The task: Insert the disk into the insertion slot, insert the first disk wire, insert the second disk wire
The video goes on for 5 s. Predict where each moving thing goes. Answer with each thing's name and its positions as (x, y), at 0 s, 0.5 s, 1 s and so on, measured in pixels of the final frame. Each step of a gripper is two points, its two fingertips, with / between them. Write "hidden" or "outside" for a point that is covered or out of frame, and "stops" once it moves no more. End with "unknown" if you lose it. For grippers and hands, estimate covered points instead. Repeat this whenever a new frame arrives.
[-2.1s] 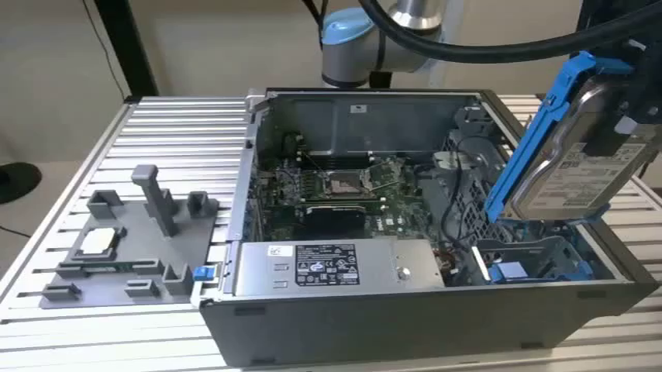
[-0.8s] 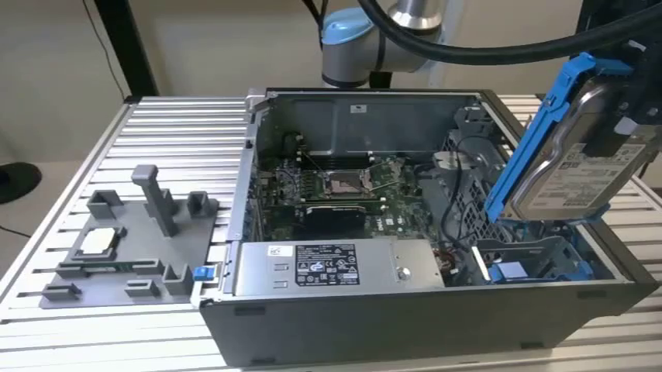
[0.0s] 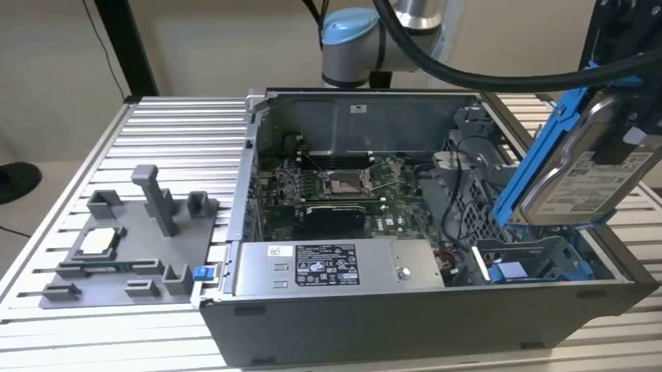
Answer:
hard disk in blue caddy: (596, 154) (595, 156) (595, 159) (594, 161) (594, 163) (590, 167) (586, 171) (583, 176) (581, 179) stops
gripper: (590, 147)/(590, 147) (588, 154)/(588, 154) (588, 155)/(588, 155) (587, 156)/(587, 156) (586, 157)/(586, 157) (584, 161)/(584, 161) (581, 165)/(581, 165) (578, 169)/(578, 169) (576, 172)/(576, 172) stops

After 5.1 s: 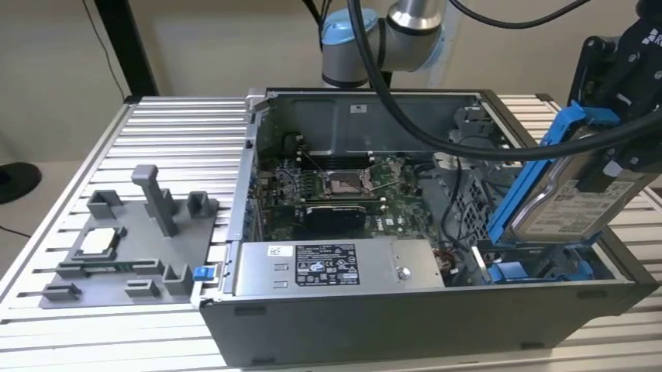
hard disk in blue caddy: (580, 183) (580, 183) (580, 183) (578, 186) (575, 191) (570, 197) (566, 203) (561, 209) (557, 213) (553, 218) (549, 223)
gripper: (576, 176)/(576, 176) (576, 176)/(576, 176) (576, 176)/(576, 176) (575, 177)/(575, 177) (573, 183)/(573, 183) (570, 190)/(570, 190) (566, 197)/(566, 197) (562, 202)/(562, 202) (558, 207)/(558, 207) (554, 212)/(554, 212) (549, 218)/(549, 218)

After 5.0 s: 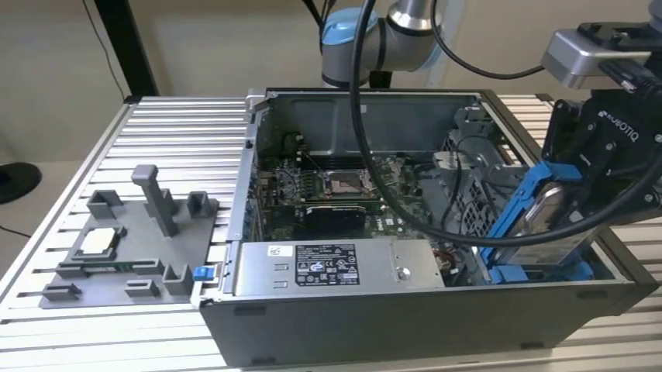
hard disk in blue caddy: (549, 223) (539, 238) (530, 253) (520, 267) (510, 282) stops
gripper: (549, 218)/(549, 218) (548, 219)/(548, 219) (548, 219)/(548, 219) (535, 181)/(580, 247) (535, 181)/(580, 246) (537, 177)/(582, 243) (534, 167)/(578, 230) (527, 159)/(568, 218) (525, 162)/(565, 220) (521, 165)/(562, 223) (521, 166)/(564, 224)

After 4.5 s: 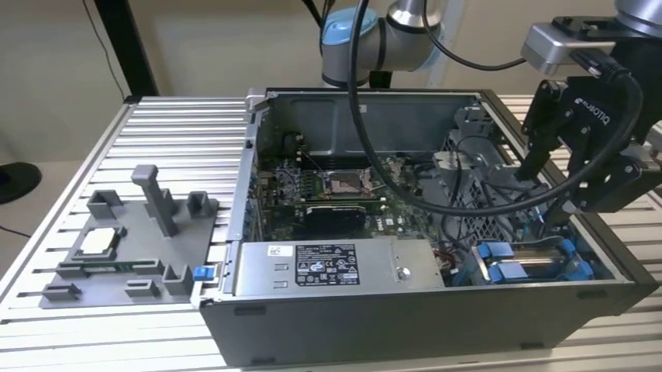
gripper: (521, 165)/(562, 223) (521, 166)/(564, 224) (519, 166)/(564, 223) (517, 165)/(564, 222) (515, 162)/(563, 218) (515, 160)/(563, 215) (515, 159)/(563, 214) (517, 159)/(566, 214) (517, 159)/(566, 214) (533, 193)/(533, 193) (533, 193)/(533, 193)

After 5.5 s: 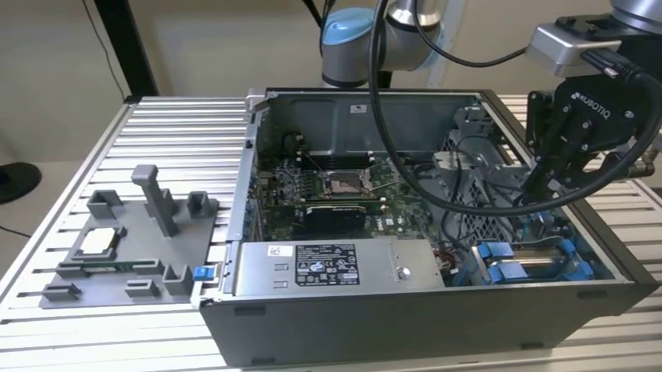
gripper: (533, 193)/(533, 193) (533, 194)/(533, 194) (536, 197)/(536, 197) (541, 202)/(541, 202) (546, 207)/(546, 207) (550, 213)/(550, 213) (552, 216)/(552, 216) stops

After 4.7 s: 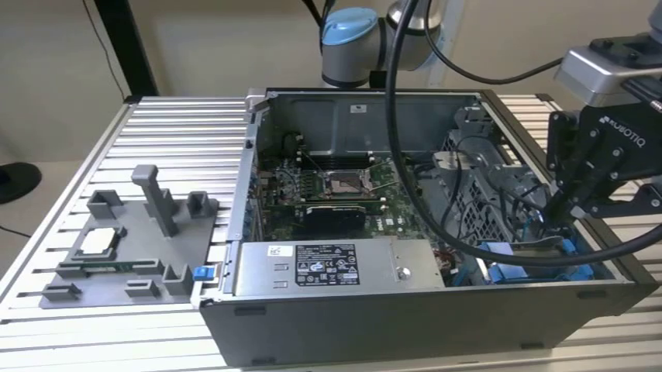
gripper: (554, 218)/(554, 218) (555, 219)/(555, 219) (556, 220)/(556, 220) (557, 223)/(557, 223) (557, 227)/(557, 227) (554, 230)/(554, 230) stops

